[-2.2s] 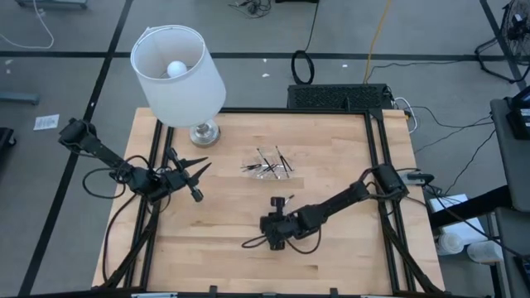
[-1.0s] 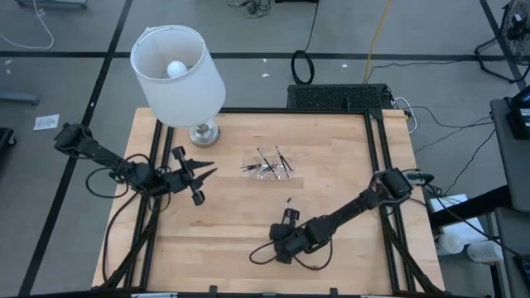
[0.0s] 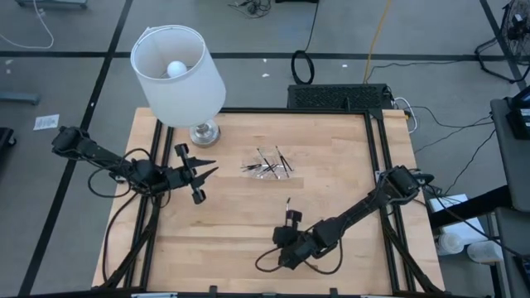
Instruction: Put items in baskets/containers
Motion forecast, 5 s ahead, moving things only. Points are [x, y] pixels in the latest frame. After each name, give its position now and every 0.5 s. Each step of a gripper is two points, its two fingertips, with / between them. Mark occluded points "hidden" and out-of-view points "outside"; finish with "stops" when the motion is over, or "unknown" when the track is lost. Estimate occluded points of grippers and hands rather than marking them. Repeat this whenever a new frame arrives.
thin black makeup brush: [287, 217] [287, 217] [289, 218] [292, 218] [292, 218] [293, 217] [294, 215] [295, 210] stops
robot's left gripper: [217, 162]/[219, 168] [217, 163]/[220, 169] [217, 163]/[220, 169] [217, 162]/[220, 168] [218, 161]/[220, 167] [218, 161]/[220, 167] [218, 161]/[220, 167] [219, 162]/[221, 168] [221, 166]/[222, 171] [221, 171]/[223, 176] [222, 173]/[223, 178]
robot's right gripper: [273, 238]/[273, 238] [278, 238]/[278, 238] [284, 240]/[284, 240] [288, 246]/[288, 246] [299, 244]/[299, 244] [305, 239]/[305, 239] [309, 231]/[309, 231] [310, 221]/[310, 221] [306, 224]/[306, 224] [285, 190]/[285, 190] [282, 180]/[282, 179]

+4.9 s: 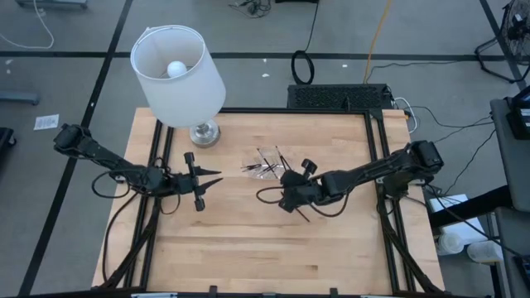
thin black makeup brush: [296, 208] [296, 208] [296, 208] [296, 208] [296, 208] [295, 208] [295, 208] [294, 207] [277, 206] [269, 199] [273, 196]
robot's right gripper: [283, 180]/[283, 179] [279, 187]/[282, 182] [284, 202]/[289, 194] [291, 199]/[299, 193] [284, 202]/[290, 194] [284, 204]/[290, 196] [285, 203]/[291, 195] [288, 198]/[289, 197] [273, 199]/[273, 199] [263, 196]/[263, 196] [278, 186]/[278, 186]

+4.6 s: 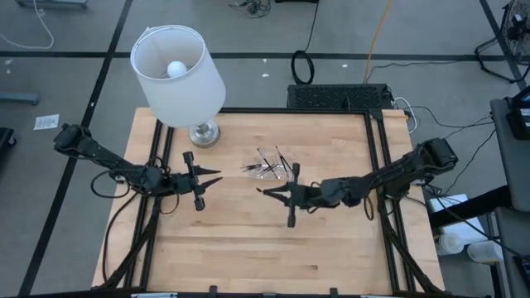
thin black makeup brush: [267, 198] [274, 196] [279, 195] [278, 197] [277, 195] [277, 195] [278, 187] [274, 175] [276, 169] [280, 163] [284, 158]
robot's right gripper: [264, 191]/[264, 191] [278, 187]/[278, 186] [278, 188]/[278, 188] [278, 195]/[278, 195] [276, 188]/[276, 188] [276, 188]/[276, 188] [277, 177]/[277, 177] [271, 172]/[271, 172] [273, 161]/[273, 161] [275, 157]/[275, 157] [279, 152]/[279, 152]

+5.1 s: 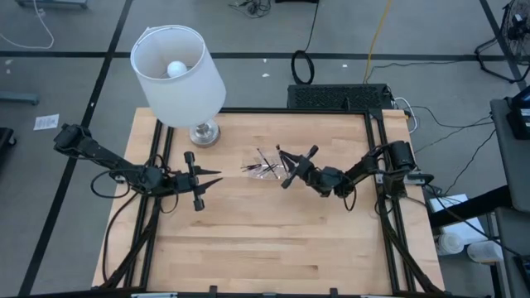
robot's left gripper: [221, 172]/[223, 178] [221, 172]/[223, 178] [221, 172]/[223, 178] [221, 172]/[222, 178] [221, 172]/[222, 178] [221, 172]/[222, 178] [221, 172]/[222, 178] [214, 161]/[216, 166] [202, 170]/[203, 175] [207, 160]/[207, 160] [199, 153]/[199, 153]
robot's right gripper: [279, 151]/[279, 151] [279, 151]/[279, 151] [279, 153]/[279, 153] [279, 154]/[279, 154] [279, 155]/[279, 154] [277, 157]/[277, 157] [275, 157]/[278, 154] [277, 163]/[280, 159] [288, 178]/[288, 178] [291, 172]/[291, 172] [319, 166]/[319, 166]

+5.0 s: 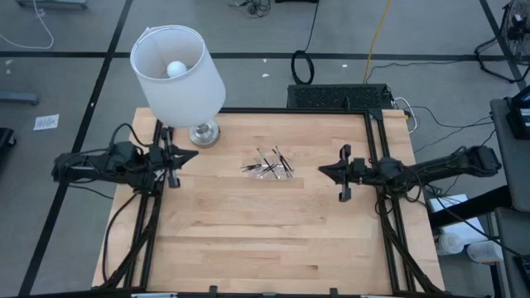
robot's left gripper: [200, 153]/[200, 153] [203, 150]/[203, 150] [200, 157]/[200, 157] [206, 169]/[206, 169] stops
robot's right gripper: [320, 166]/[320, 166] [339, 165]/[339, 165] [337, 165]/[337, 165] [330, 164]/[330, 164] stops

